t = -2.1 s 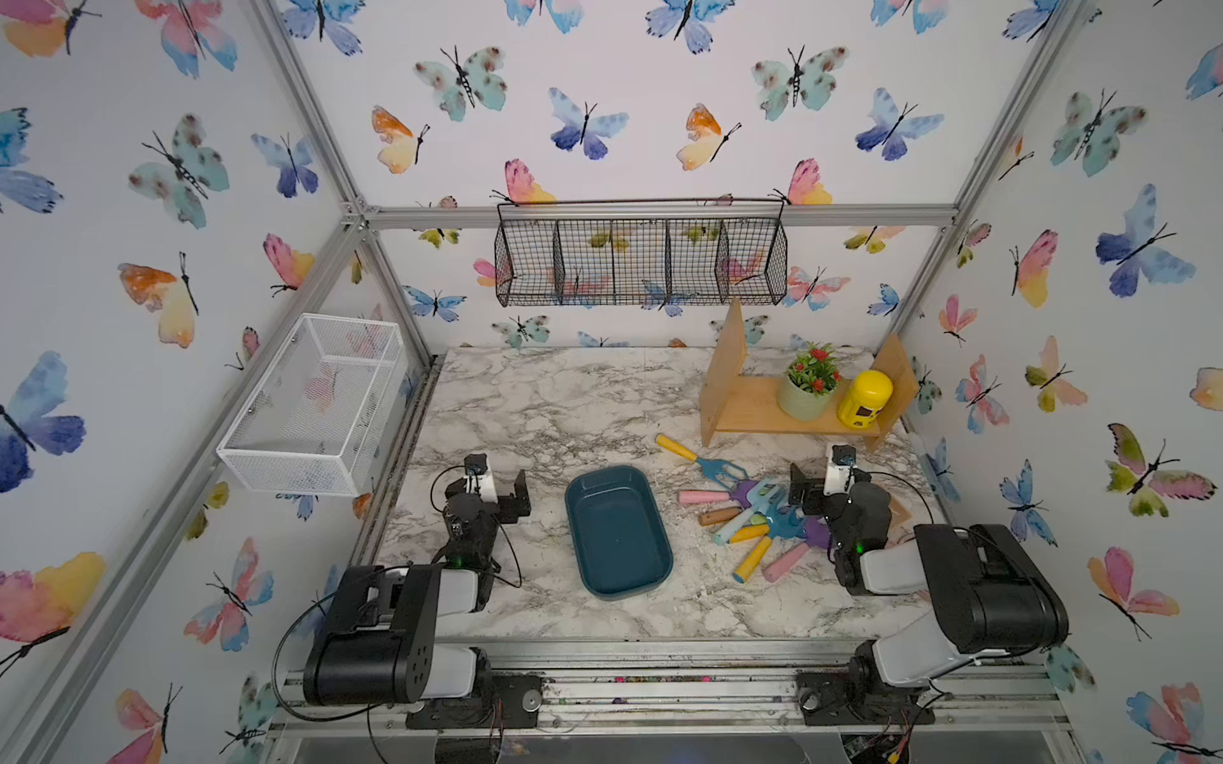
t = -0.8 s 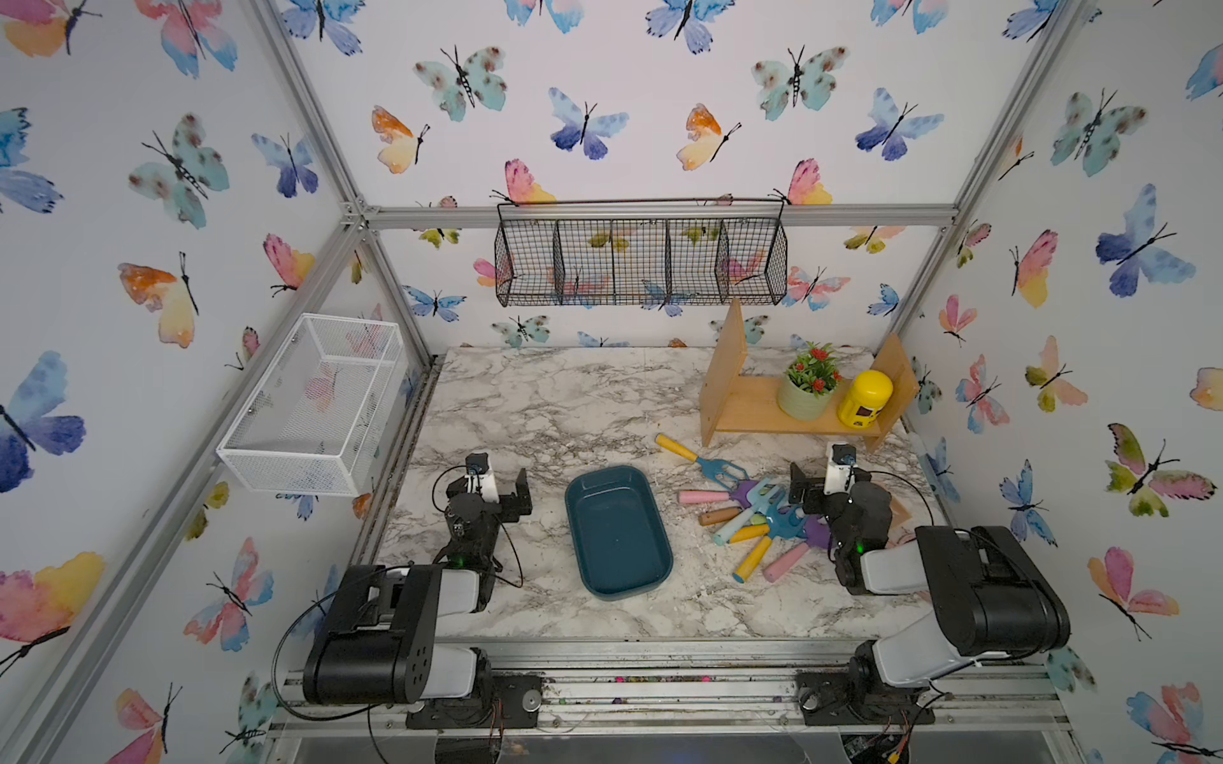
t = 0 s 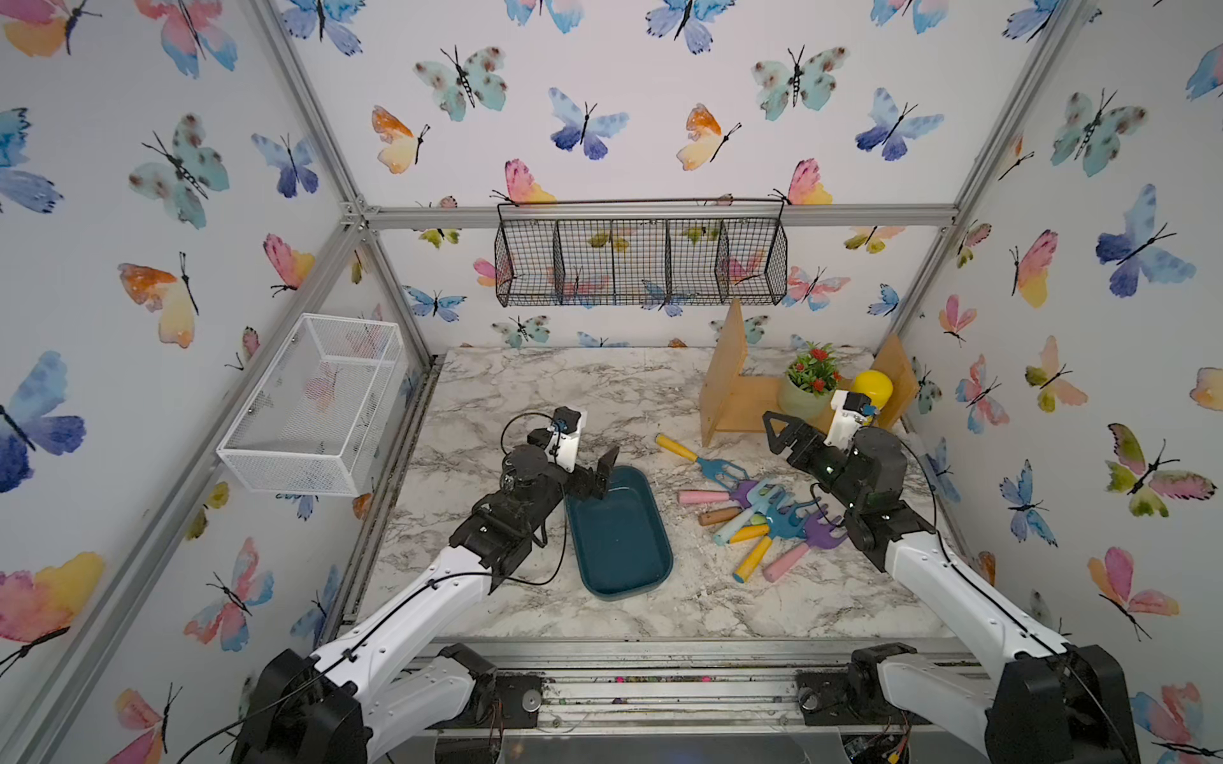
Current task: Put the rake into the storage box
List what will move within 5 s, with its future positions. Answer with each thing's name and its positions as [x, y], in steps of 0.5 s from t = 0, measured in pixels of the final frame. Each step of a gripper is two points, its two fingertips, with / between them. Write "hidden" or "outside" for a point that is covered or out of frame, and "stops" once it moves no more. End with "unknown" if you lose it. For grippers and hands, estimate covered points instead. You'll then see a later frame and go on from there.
teal storage box: [619, 531] [619, 531] [619, 531] [615, 510] stops
left gripper: [617, 447]/[585, 447] [594, 500]/[590, 523] [581, 512]/[569, 516] [594, 475]/[575, 479] [591, 462]/[573, 468] [583, 451]/[570, 460] [576, 443]/[571, 456] [578, 438]/[575, 455] [584, 436]/[582, 455] [591, 434]/[588, 455] [601, 431]/[595, 453]
right gripper: [766, 414]/[774, 449] [753, 424]/[757, 451] [757, 422]/[761, 449] [746, 435]/[748, 460] [717, 446]/[717, 470] [707, 459]/[709, 482] [699, 469]/[702, 492] [694, 474]/[698, 497] stops

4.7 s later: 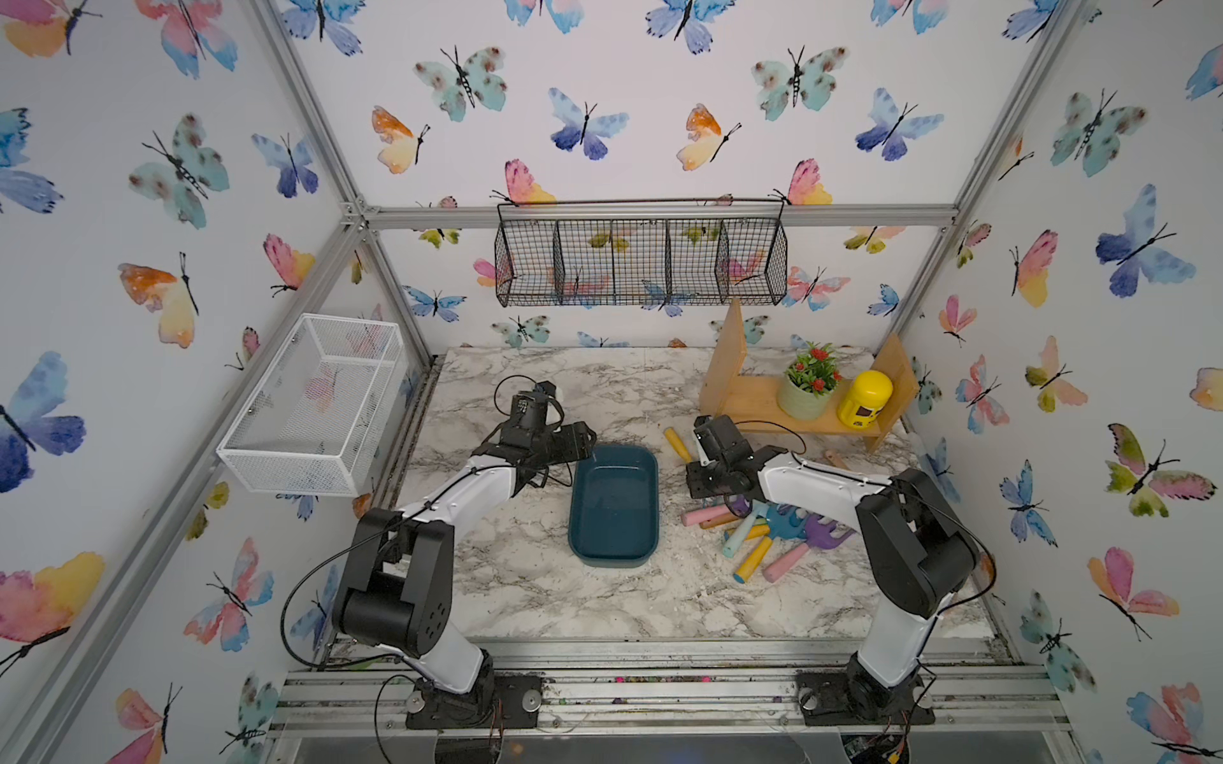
blue fork rake with yellow handle: [692, 464] [689, 465] [688, 466] [686, 463] [685, 454] [662, 433] [639, 435] [625, 448] [624, 494] [622, 513] [621, 518]
left gripper: [594, 434]/[590, 455] [605, 430]/[598, 452] [613, 428]/[603, 451] [613, 428]/[604, 451] [621, 435]/[610, 458] [636, 428]/[624, 451] [643, 423]/[630, 443] [635, 422]/[626, 437] [633, 465]/[623, 477] [642, 477]/[631, 488] [646, 467]/[636, 482]
right gripper: [690, 476]/[694, 497] [685, 478]/[690, 500] [685, 490]/[690, 513] [683, 489]/[690, 510] [681, 483]/[688, 499] [664, 469]/[673, 483] [649, 472]/[660, 489] [631, 454]/[645, 477] [639, 405]/[647, 434] [646, 412]/[653, 441] [659, 437]/[667, 466]

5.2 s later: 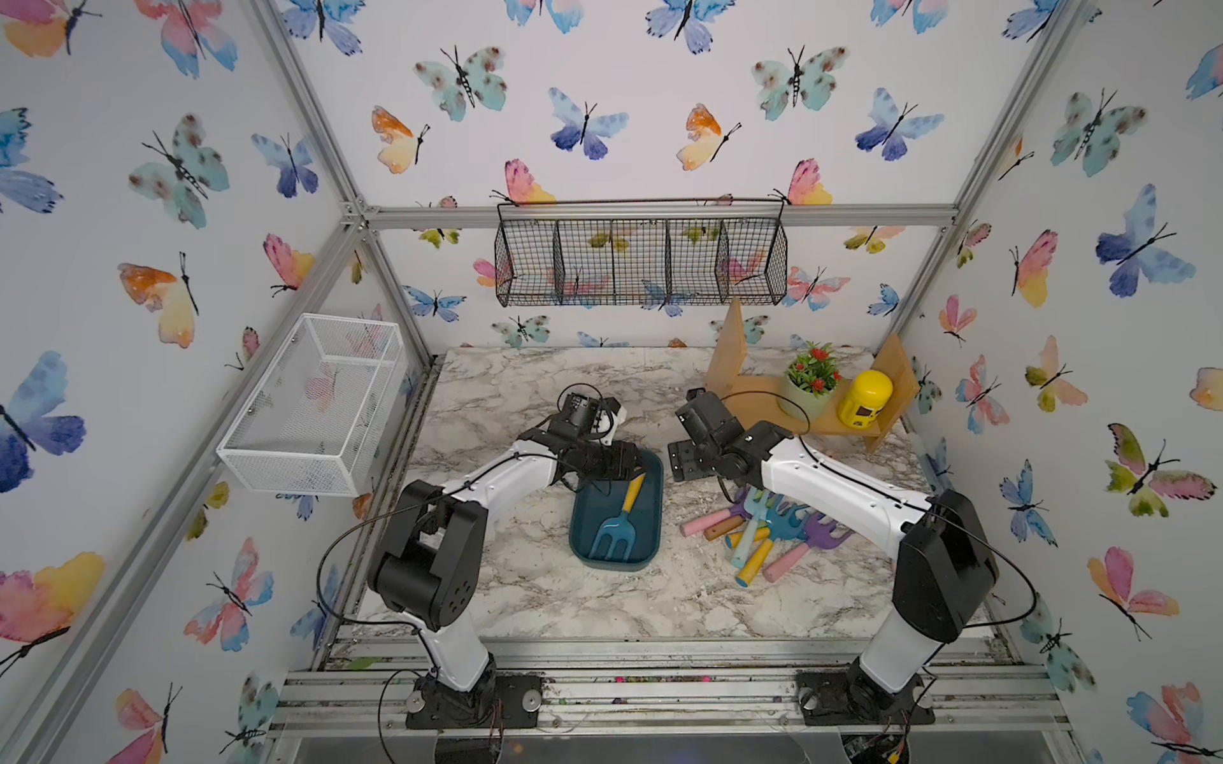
light blue fork rake: [753, 525] [753, 525] [752, 524] [719, 499] [652, 447] [647, 444] [613, 432] [591, 431] [585, 420] stops
left gripper: [644, 458]/[636, 476] [642, 435]/[633, 455] [640, 437]/[631, 458] [647, 439]/[637, 460] [663, 443]/[650, 464] [657, 438]/[647, 453] [621, 421]/[610, 436] [592, 420]/[582, 435] [590, 409]/[581, 424] stops
right gripper: [669, 451]/[676, 479] [720, 521]/[726, 544] [727, 546]/[749, 551] [706, 523]/[722, 529] [657, 474]/[667, 489] [651, 478]/[661, 494] [637, 455]/[649, 477] [638, 434]/[659, 454] [628, 433]/[653, 451] [620, 424]/[643, 442] [617, 420]/[640, 441]

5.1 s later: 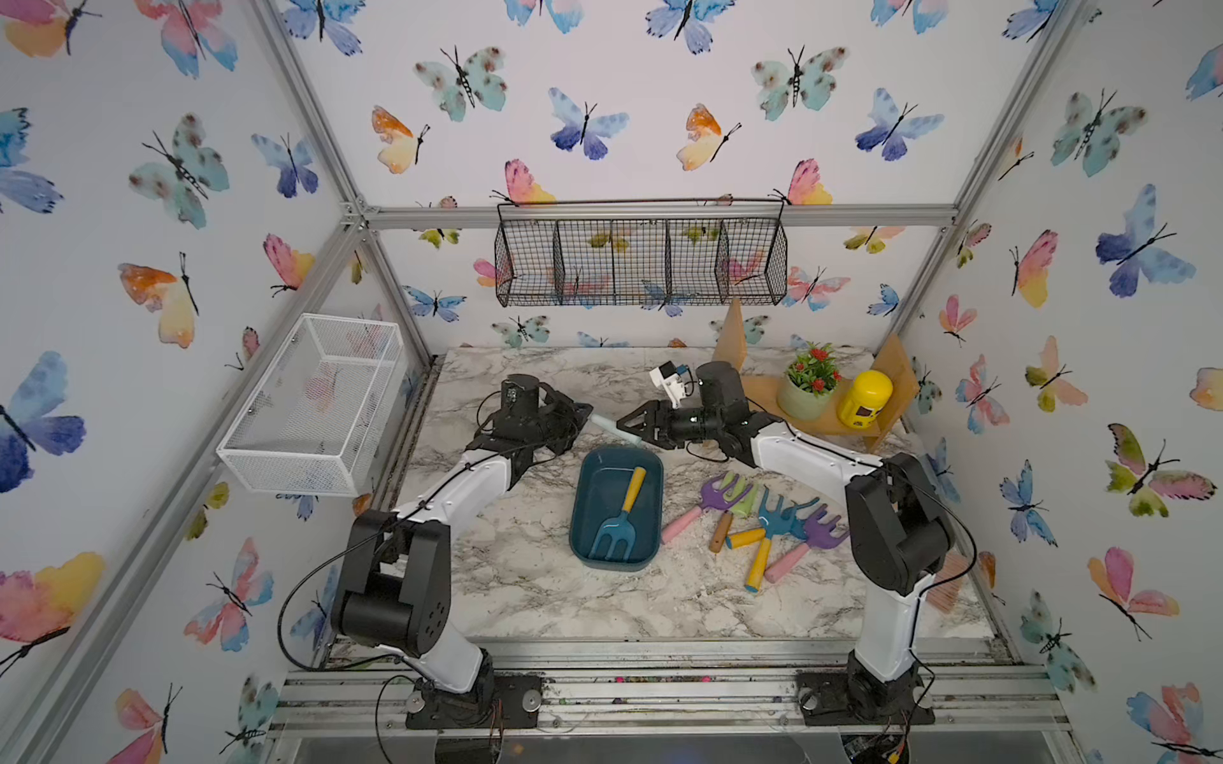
light blue fork rake: [585, 418] [586, 417] [588, 416] [601, 419] [613, 428] [615, 436] [615, 441] [615, 445] [623, 451] [631, 453] [621, 449]
left gripper: [590, 407]/[581, 422] [592, 405]/[583, 422] [599, 398]/[583, 429] [599, 391]/[583, 416] [610, 401]/[595, 424] [631, 432]/[609, 457] [631, 445]/[606, 468] [633, 458]/[608, 483] [638, 458]/[615, 481] [638, 460]/[621, 476] [636, 443]/[619, 458]
right gripper: [617, 420]/[640, 441] [616, 425]/[632, 438] [617, 426]/[631, 437] [627, 426]/[640, 435] [633, 431]/[644, 440] [627, 435]/[639, 445] [631, 434]/[640, 447] [633, 437]/[640, 451] [638, 437]/[646, 453] [636, 422]/[652, 451] [686, 367]/[692, 393]

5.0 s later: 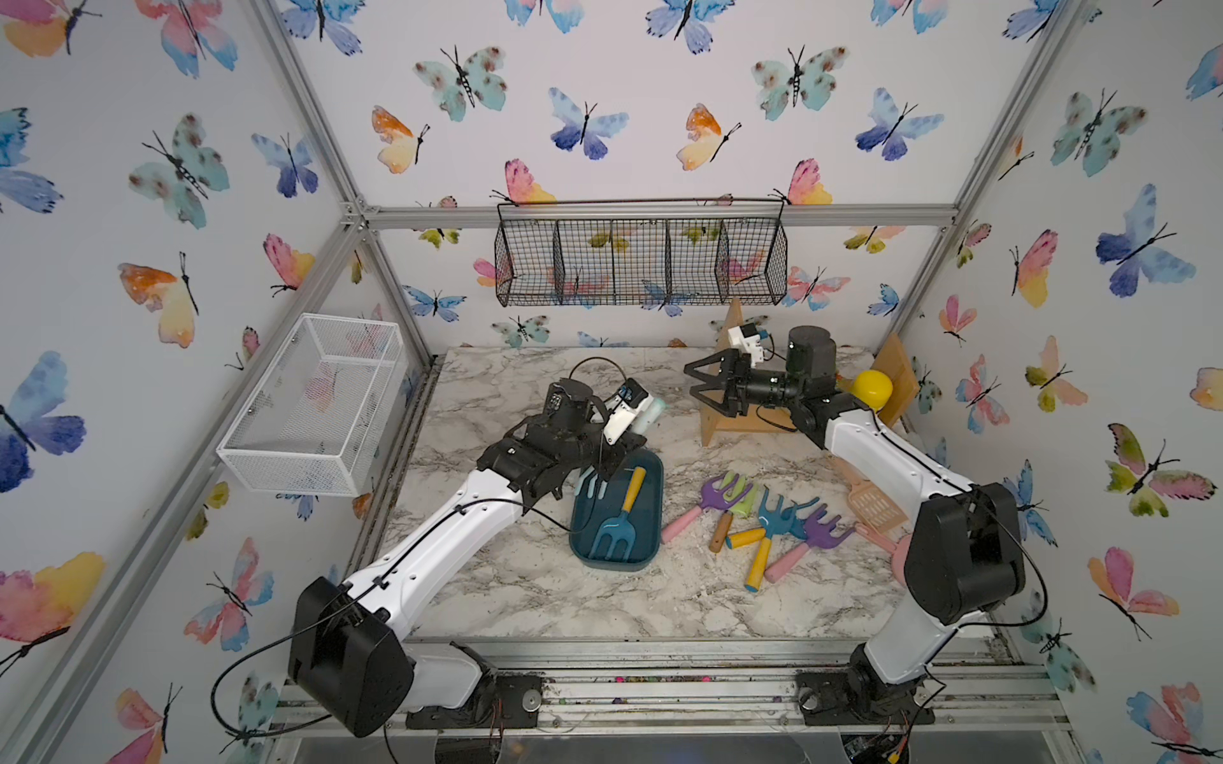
light blue fork rake: [621, 449] [622, 482] [616, 496] [617, 508] [613, 518] [610, 521] [610, 521] [610, 520] [610, 513] [609, 507] [608, 502]
left gripper: [636, 443]/[619, 458] [639, 462]/[626, 473] [630, 470]/[618, 479] [633, 485]/[619, 491] [627, 497]/[611, 500] [637, 450]/[629, 470] [615, 432]/[610, 452] [584, 488]/[565, 494] [582, 483]/[563, 489] [581, 477]/[563, 482] [582, 470]/[565, 474]
right gripper: [686, 367]/[692, 393] [687, 371]/[694, 397] [686, 384]/[696, 406] [688, 390]/[697, 409] [688, 392]/[697, 411] [688, 394]/[699, 413] [690, 410]/[704, 429] [693, 441]/[711, 462] [702, 460]/[722, 480] [699, 479]/[722, 496] [690, 497]/[714, 511]

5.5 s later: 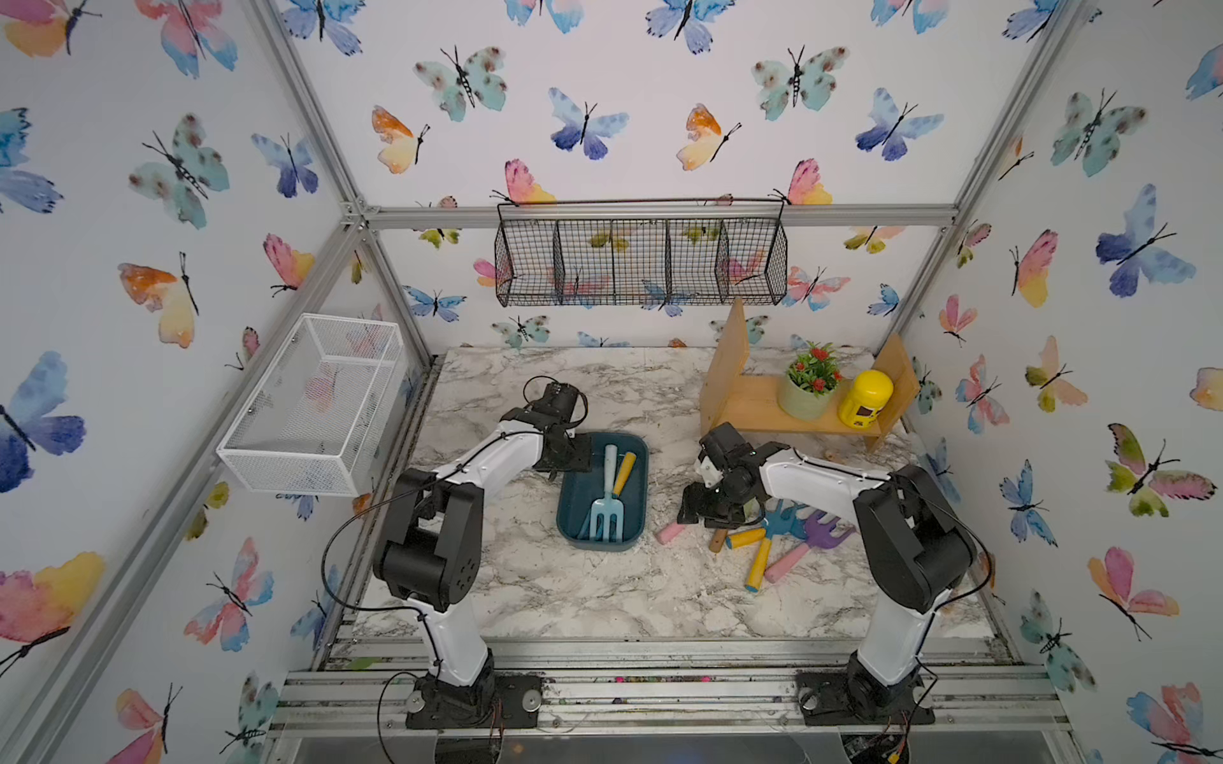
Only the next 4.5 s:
blue rake with yellow handle: [768, 541] [768, 541] [771, 543] [780, 550] [785, 558] [787, 561] [786, 565] [763, 541] [709, 487] [669, 478]
purple fork rake with pink handle: [804, 544] [804, 544] [807, 547] [812, 552] [814, 556] [816, 559] [827, 572] stops
left gripper: [583, 462]/[568, 466] [583, 461]/[568, 465] [583, 460]/[568, 464] [583, 460]/[568, 464] [583, 460]/[568, 464] [596, 463]/[579, 467] [598, 464]/[581, 468] [612, 458]/[596, 466] [648, 446]/[638, 467] [665, 458]/[652, 479]
right gripper: [680, 516]/[707, 525] [682, 519]/[709, 528] [696, 523]/[724, 530] [732, 525]/[757, 533] [747, 550]/[774, 563] [757, 560]/[787, 575] [762, 578]/[791, 589] [749, 559]/[770, 567] [700, 500]/[714, 511] [665, 491]/[678, 502]

